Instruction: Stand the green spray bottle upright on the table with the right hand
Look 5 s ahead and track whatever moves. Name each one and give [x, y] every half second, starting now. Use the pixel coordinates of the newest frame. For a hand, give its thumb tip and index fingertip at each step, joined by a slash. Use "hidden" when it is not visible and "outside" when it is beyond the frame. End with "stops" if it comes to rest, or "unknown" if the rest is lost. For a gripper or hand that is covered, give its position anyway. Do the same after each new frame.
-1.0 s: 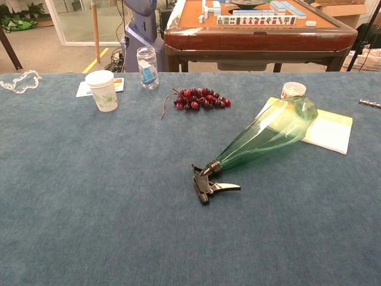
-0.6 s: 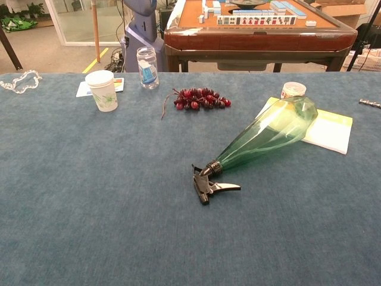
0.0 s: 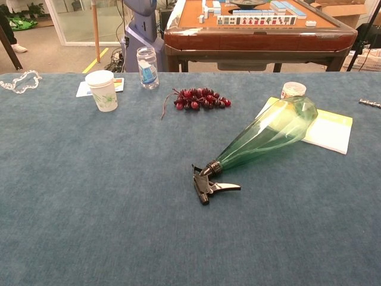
green spray bottle: [262, 140] [262, 140] [262, 140] [262, 140] [262, 140] [262, 140] [250, 128] [259, 97] [261, 91] [250, 93] [234, 86]
white and black robot hand: outside [338, 144]/[292, 93] [283, 158]/[238, 121] [261, 166]/[222, 137] [247, 167]/[215, 147] [239, 166]/[218, 154] [231, 141]/[213, 125] [234, 90]/[222, 63] [249, 66]/[235, 61] [246, 61]/[229, 59] [229, 58]/[215, 53]

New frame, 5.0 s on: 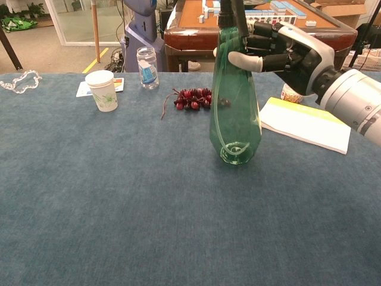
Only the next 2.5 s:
green spray bottle: [235, 85] [231, 95] [243, 99] stops
white and black robot hand: [229, 57]/[215, 52] [226, 71]/[213, 64] [243, 82]/[228, 66] [253, 84]/[236, 44] [279, 100]/[260, 32] [339, 116]/[318, 35]

